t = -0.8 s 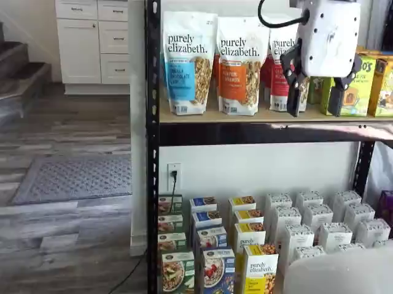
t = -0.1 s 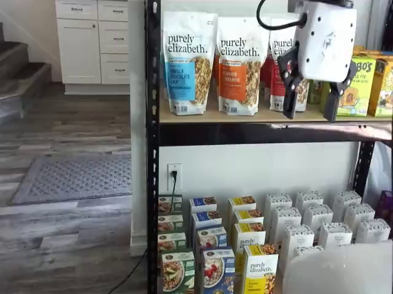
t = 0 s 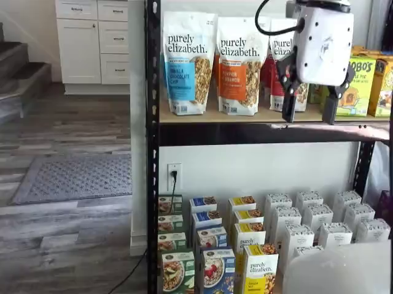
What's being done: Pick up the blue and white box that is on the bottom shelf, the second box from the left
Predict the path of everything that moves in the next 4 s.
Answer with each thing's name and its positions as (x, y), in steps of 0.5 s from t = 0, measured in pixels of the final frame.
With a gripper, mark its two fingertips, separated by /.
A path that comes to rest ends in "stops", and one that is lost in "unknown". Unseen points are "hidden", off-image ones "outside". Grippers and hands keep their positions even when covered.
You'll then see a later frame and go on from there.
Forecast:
robot gripper: (290, 123)/(330, 124) (274, 152)/(313, 152) (261, 182)/(298, 179) (254, 197)/(290, 195) (248, 213)/(282, 210) (242, 227)/(275, 224) (237, 237)/(269, 235) (233, 248)/(264, 245) (229, 256)/(259, 253)

